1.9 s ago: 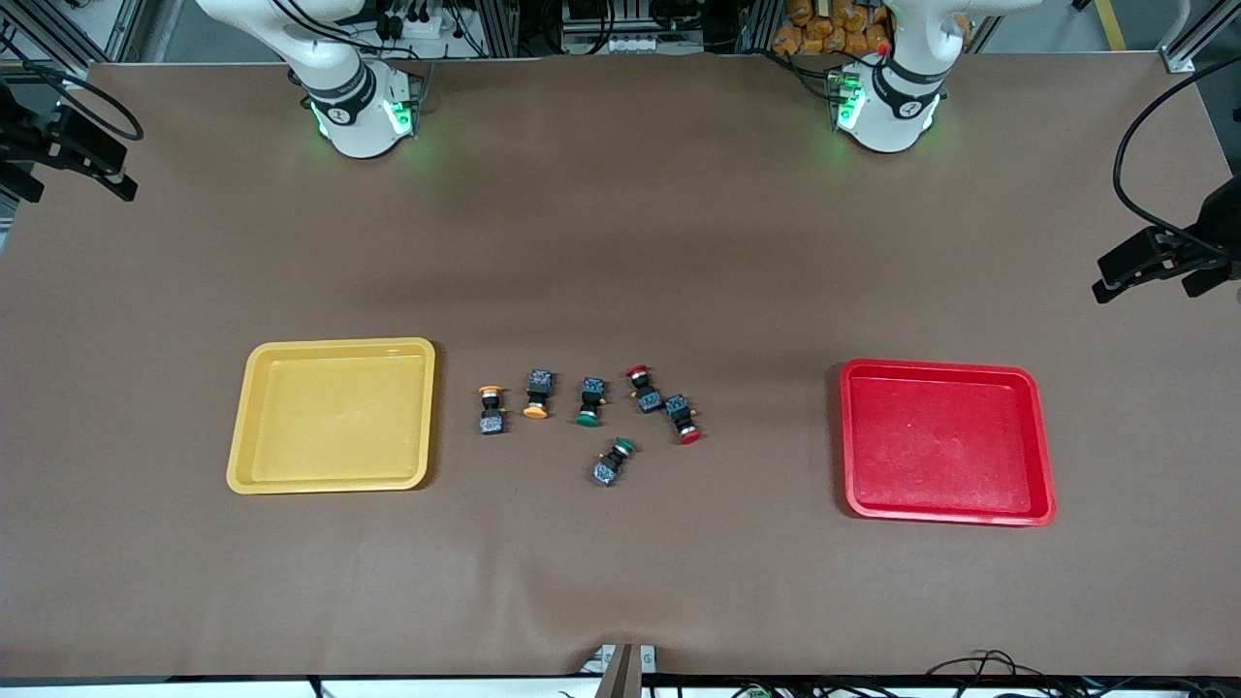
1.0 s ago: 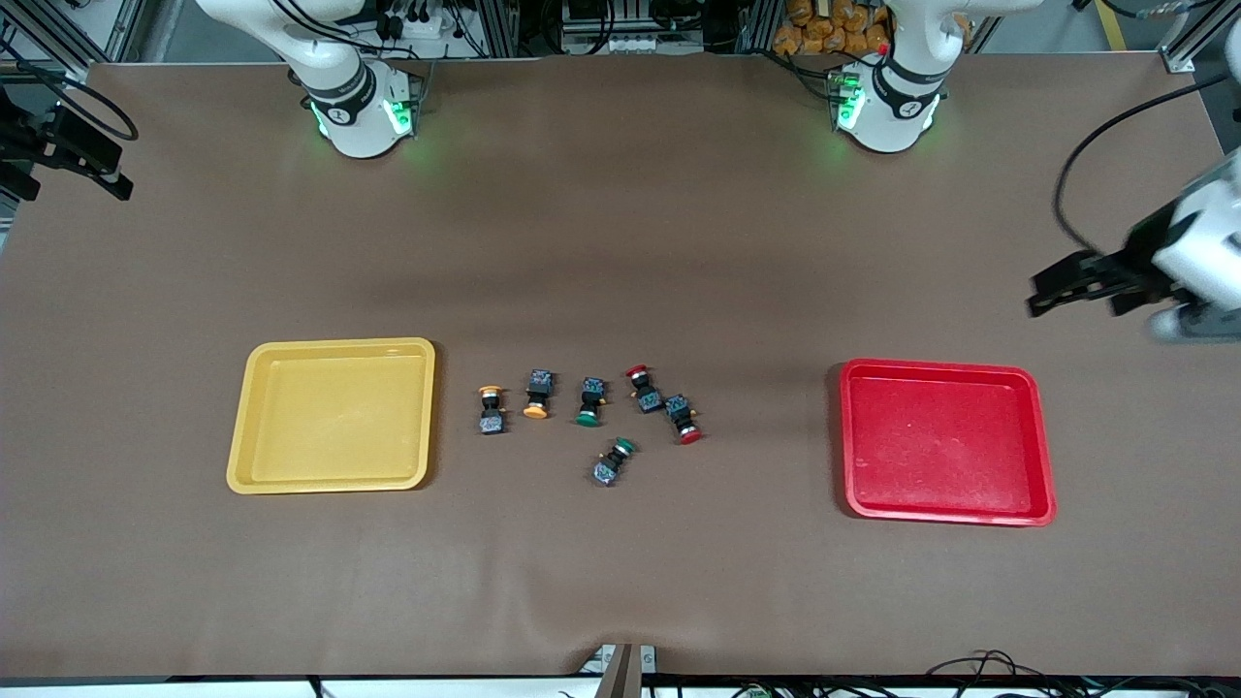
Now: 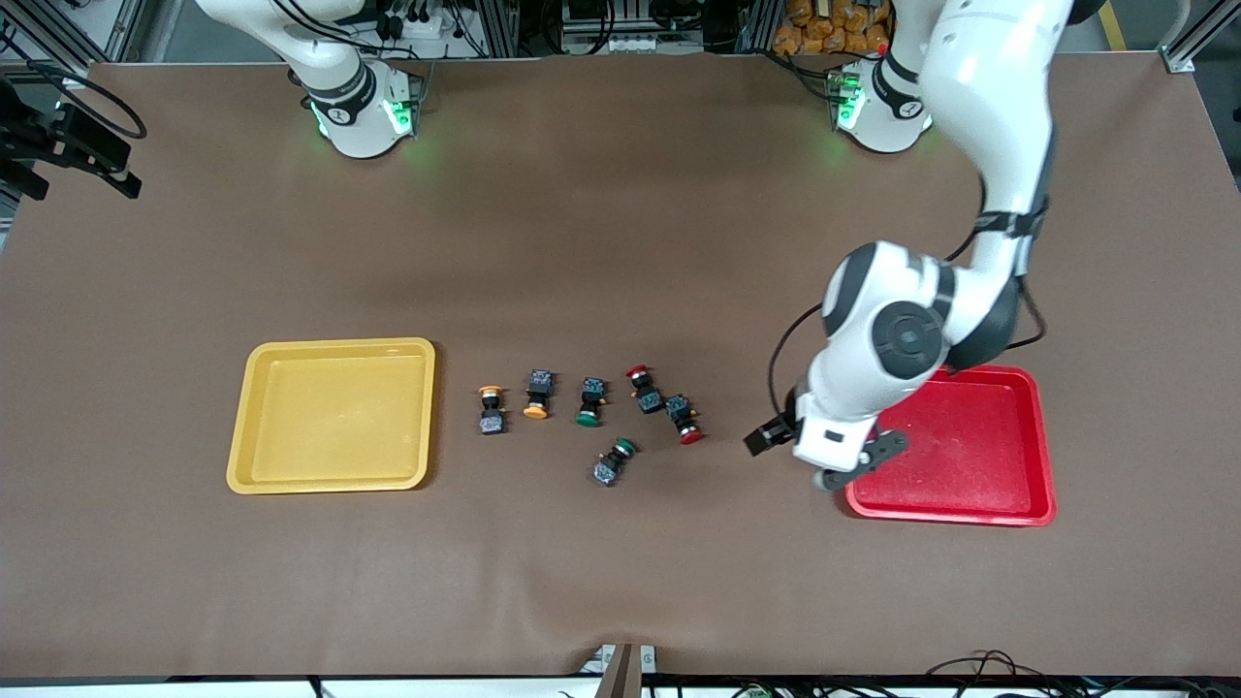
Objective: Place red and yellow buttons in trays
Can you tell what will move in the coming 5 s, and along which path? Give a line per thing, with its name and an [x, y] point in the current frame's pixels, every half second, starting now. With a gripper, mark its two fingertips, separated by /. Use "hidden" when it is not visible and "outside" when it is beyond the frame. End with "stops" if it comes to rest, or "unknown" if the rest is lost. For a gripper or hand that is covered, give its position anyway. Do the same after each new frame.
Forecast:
red push button: [683, 417] [683, 417] hidden hidden hidden hidden hidden [954, 467] [996, 460] [988, 458] [984, 460]
robot's left gripper: [760, 446]/[809, 419] [708, 459]/[752, 432] [670, 455]/[712, 431] [661, 443]/[705, 424] [680, 439]/[699, 431] [719, 462]/[735, 454] [840, 498]/[857, 486] [966, 496]/[985, 489] [994, 482]/[1014, 479] [979, 475]/[998, 473] [971, 481]/[1005, 476]
robot's right gripper: [51, 193]/[136, 192] [52, 194]/[138, 192] [51, 194]/[136, 193] [54, 195]/[138, 194] [103, 221]/[184, 216] [219, 295]/[292, 283] [283, 371]/[347, 359] [353, 407]/[411, 401] [436, 425]/[489, 420] [460, 432]/[511, 426] [472, 430]/[501, 427]

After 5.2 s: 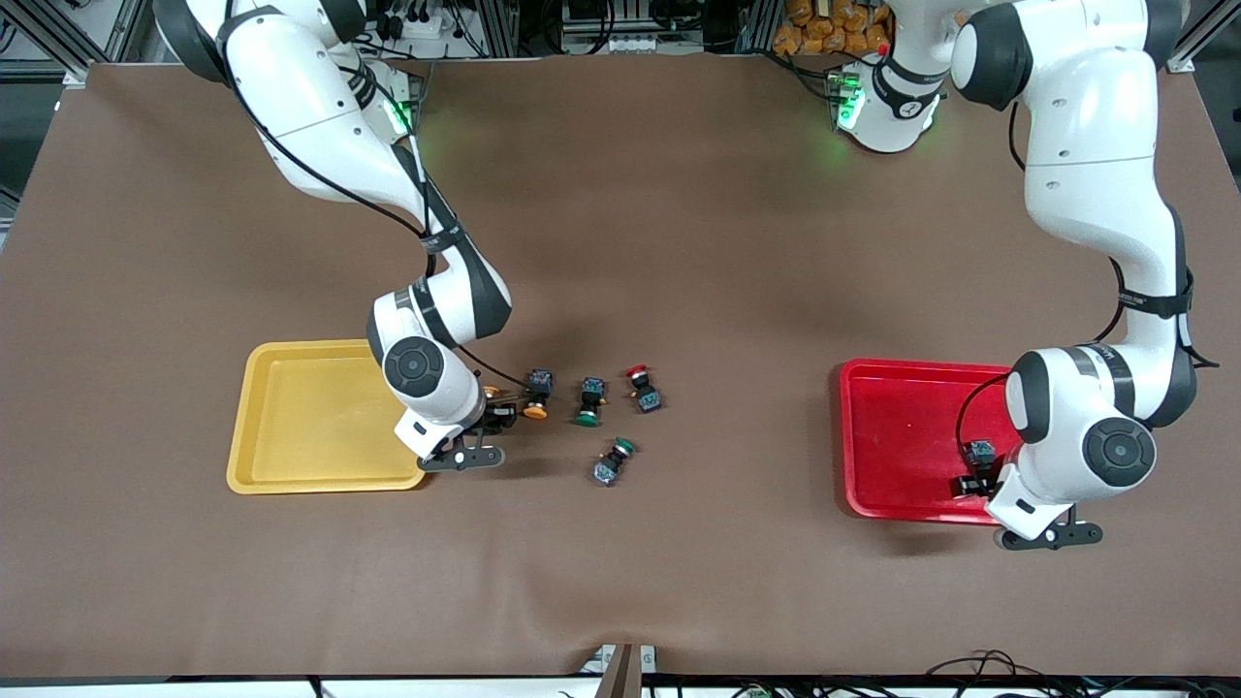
red push button: [644, 388] [644, 388] [644, 388] hidden hidden hidden hidden hidden [847, 487] [940, 487] [949, 481]
yellow push button: [491, 409] [384, 407] [361, 413] [364, 415] stops
robot's left gripper: [964, 491]/[1005, 486] [880, 499]/[924, 486] [752, 477]/[793, 456] [656, 442]/[695, 424] [624, 407]/[663, 393] [629, 395]/[651, 387] [664, 421]/[686, 411] [757, 475]/[780, 463] [849, 493]/[872, 483] [926, 490]/[951, 484] [934, 481]/[958, 476]
robot's right gripper: [474, 430]/[496, 428] [380, 425]/[404, 421] [340, 435]/[362, 430] [358, 433]/[380, 428] [345, 436]/[390, 426] [337, 434]/[387, 423] [361, 429]/[413, 421] [474, 396]/[527, 396] [501, 400]/[551, 400] [502, 404]/[550, 405] [513, 412]/[534, 413]

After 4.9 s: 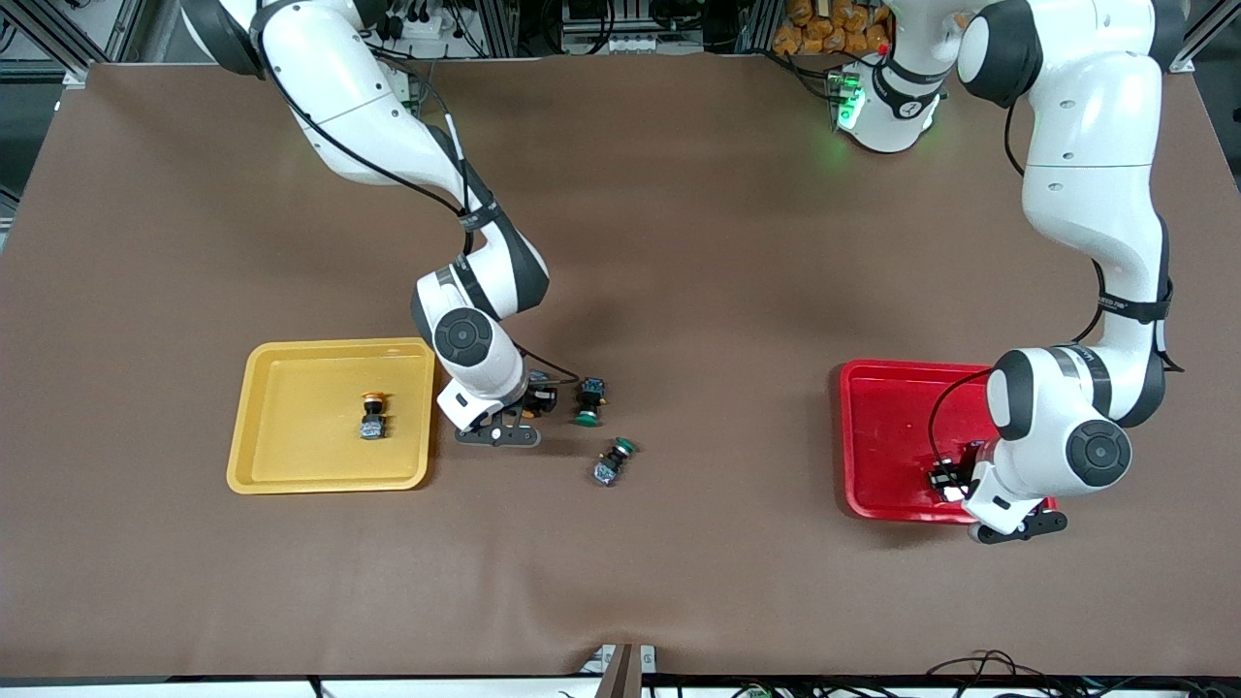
yellow push button: [537, 394] [505, 399] [368, 407] [320, 415] [325, 422] stops
robot's left gripper: [934, 481]/[958, 476] [936, 488]/[973, 480] [975, 511]/[1033, 500] [1020, 478]/[1085, 465] [1060, 395]/[1135, 387] [1060, 311]/[1138, 306] [1063, 242]/[1141, 238] [1063, 237]/[1140, 232] [1064, 240]/[1141, 235] [1066, 244]/[1143, 239] [1070, 257]/[1149, 253]
robot's right gripper: [512, 411]/[537, 412] [490, 419]/[512, 419] [353, 430]/[376, 424] [303, 439]/[325, 433] [317, 446]/[338, 441] [307, 448]/[328, 443] [299, 449]/[326, 442] [284, 450]/[334, 437] [251, 421]/[306, 406] [187, 318]/[254, 297] [69, 232]/[156, 212]

